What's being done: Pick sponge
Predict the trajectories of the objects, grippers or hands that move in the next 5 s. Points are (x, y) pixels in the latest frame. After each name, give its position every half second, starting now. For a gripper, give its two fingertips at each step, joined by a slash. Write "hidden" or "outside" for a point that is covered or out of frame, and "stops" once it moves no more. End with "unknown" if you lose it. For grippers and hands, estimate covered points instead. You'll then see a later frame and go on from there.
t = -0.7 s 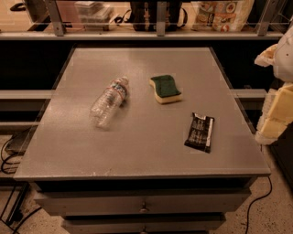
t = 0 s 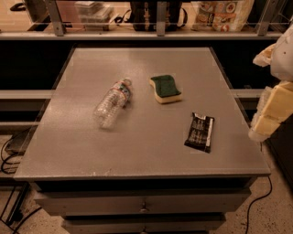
green and yellow sponge: (166, 89) (166, 89) (166, 89) (166, 89) (166, 89) (166, 89) (166, 89) (166, 86) (164, 86) (163, 84) (167, 72)
robot gripper with yellow fingers: (254, 138)/(254, 124) (224, 125)/(226, 113) (200, 115)/(203, 104) (181, 109)/(184, 98) (167, 106)/(171, 95) (158, 107)/(165, 94) (150, 109)/(160, 94) (150, 106)/(163, 88) (152, 101)/(163, 88) (156, 94)/(163, 85) (161, 82)/(168, 73)

